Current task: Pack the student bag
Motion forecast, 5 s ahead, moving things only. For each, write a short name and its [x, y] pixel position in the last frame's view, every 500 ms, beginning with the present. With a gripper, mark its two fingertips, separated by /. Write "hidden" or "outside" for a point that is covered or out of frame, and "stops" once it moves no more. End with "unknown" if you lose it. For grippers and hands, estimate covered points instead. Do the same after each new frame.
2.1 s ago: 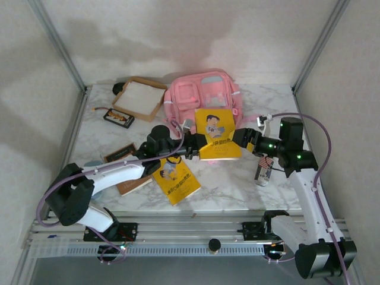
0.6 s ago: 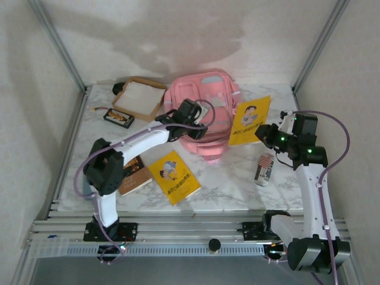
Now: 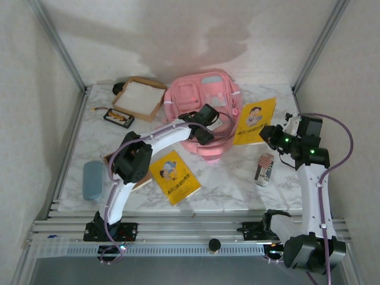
yellow book: [254, 122] [253, 123] [254, 124] [240, 124] [222, 123] [204, 122] [203, 118] [202, 114] [201, 110] [201, 110] hidden
robot's left gripper: [200, 126]/[208, 137] [203, 128]/[207, 135] [207, 128]/[207, 128] [207, 108]/[207, 109] [205, 98]/[206, 98] [206, 101]/[206, 101] [205, 101]/[205, 101] [206, 101]/[206, 101] [206, 101]/[206, 102] [205, 104]/[205, 104] [189, 131]/[201, 134]
robot's right gripper: [260, 132]/[261, 133] [259, 133]/[260, 134] [260, 134]/[261, 135] [259, 140]/[260, 141] [228, 146]/[228, 147] [212, 126]/[213, 127] [214, 118]/[223, 127] [207, 134]/[213, 140] [210, 114]/[217, 121] [216, 129]/[227, 135] [224, 144]/[238, 149]

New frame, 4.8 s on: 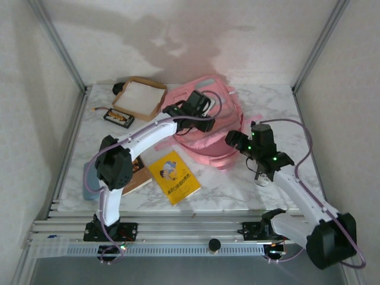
yellow book: [174, 178] [174, 178] [174, 178] [173, 178] [171, 178] [170, 178] [170, 178] [173, 170] [176, 156] [178, 147] [178, 141]
robot's left gripper: [201, 117]/[210, 122] [167, 151]/[178, 147] [157, 188]/[168, 181] [157, 191]/[168, 184] [158, 191]/[167, 187] [158, 191]/[166, 187] [158, 191]/[166, 187] [165, 179]/[177, 172] [153, 156]/[166, 145] [167, 149]/[173, 139] [170, 146]/[172, 140]
robot's right gripper: [229, 136]/[242, 143] [198, 166]/[215, 168] [183, 182]/[201, 181] [182, 182]/[200, 182] [176, 185]/[191, 185] [177, 182]/[187, 183] [186, 184]/[186, 184] [184, 173]/[184, 173] [184, 152]/[184, 152] [182, 146]/[182, 146] [193, 147]/[193, 147]

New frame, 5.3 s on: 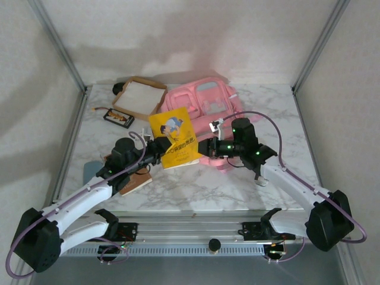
pink backpack: [204, 119] [204, 119] [204, 119] [204, 119] [204, 119] [204, 119] [204, 119] [204, 119] [203, 123] [201, 126] [200, 129]
yellow book: [175, 138] [186, 135] [200, 134] [222, 133] [245, 133] [262, 134] [259, 135] [262, 135] [241, 134] [220, 133] [202, 132]
robot's left gripper: [174, 146]/[175, 141] [179, 143]/[179, 142] [193, 140]/[194, 139] [195, 136]/[201, 133] [198, 123]/[209, 129] [210, 134]/[219, 145] [215, 137]/[217, 139] [212, 120]/[212, 120] [205, 104]/[205, 104] [201, 112]/[201, 112] [200, 112]/[200, 112]
robot's right gripper: [194, 149]/[194, 149] [198, 146]/[207, 149] [202, 139]/[206, 143] [212, 139]/[213, 140] [253, 133]/[254, 134] [263, 140]/[264, 142] [262, 142]/[262, 144] [264, 142]/[265, 143] [227, 148]/[228, 150] [206, 137]/[208, 139] [210, 129]/[223, 138]

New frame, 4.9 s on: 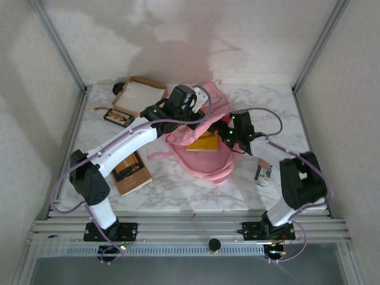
robot's left gripper: [200, 112]/[200, 112] [201, 112]/[201, 112] [203, 115]/[203, 115] [203, 114]/[203, 115] [203, 115]/[203, 115] [204, 116]/[204, 116] [193, 142]/[204, 145] [124, 154]/[139, 141] [113, 179]/[126, 163] [113, 184]/[125, 169] [113, 183]/[124, 170]
robot's right gripper: [207, 127]/[220, 137] [202, 152]/[213, 158] [199, 134]/[210, 142] [205, 130]/[215, 137] [205, 130]/[213, 137] [215, 136]/[226, 143] [226, 141]/[242, 148] [170, 161]/[187, 160] [143, 171]/[156, 169] [137, 174]/[147, 173] [139, 175]/[142, 174]

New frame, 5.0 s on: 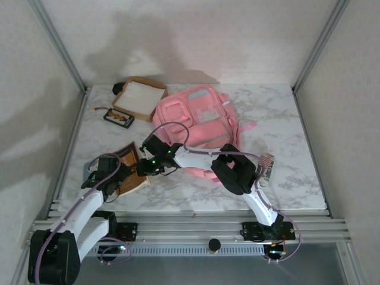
brown book: [127, 169] [140, 164] [156, 132] [164, 125] [175, 123] [186, 120] [197, 118] [244, 119] [260, 127] [257, 128] [237, 134]
robot's left gripper: [113, 183]/[124, 170] [117, 172]/[130, 156] [134, 142]/[143, 129] [159, 135]/[162, 129] [167, 131]/[167, 130] [183, 129]/[183, 127] [182, 127]/[188, 123] [193, 140]/[206, 147] [205, 147]/[214, 158] [209, 147]/[210, 147] [202, 114]/[202, 114]
robot's right gripper: [139, 175]/[142, 174] [144, 168]/[146, 167] [165, 141]/[166, 141] [178, 135]/[178, 135] [186, 133]/[194, 137] [191, 131]/[195, 135] [204, 130]/[205, 130] [251, 130]/[252, 131] [259, 137]/[260, 138] [258, 137]/[260, 138] [253, 143]/[254, 145]

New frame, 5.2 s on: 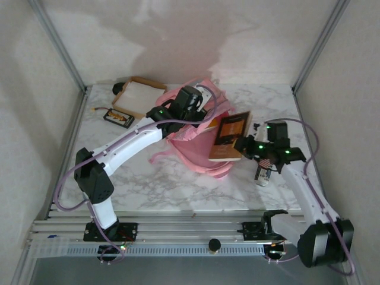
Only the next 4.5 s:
brown book: [229, 137] [208, 125] [202, 123] [201, 123] hidden hidden hidden hidden hidden hidden
robot's left gripper: [200, 107]/[200, 107] [200, 110]/[200, 110] [197, 110]/[197, 110] [198, 110]/[198, 110] [201, 112]/[201, 112] [217, 122]/[220, 123] [157, 126]/[170, 123] [140, 140]/[149, 133] stops
robot's right gripper: [233, 146]/[234, 147] [207, 135]/[209, 137] [211, 126]/[221, 134] [202, 145]/[205, 147] [212, 122]/[216, 125] [238, 135]/[244, 140] [194, 152]/[205, 154] [168, 161]/[176, 163] [166, 154]/[174, 156] [172, 154]/[178, 156]

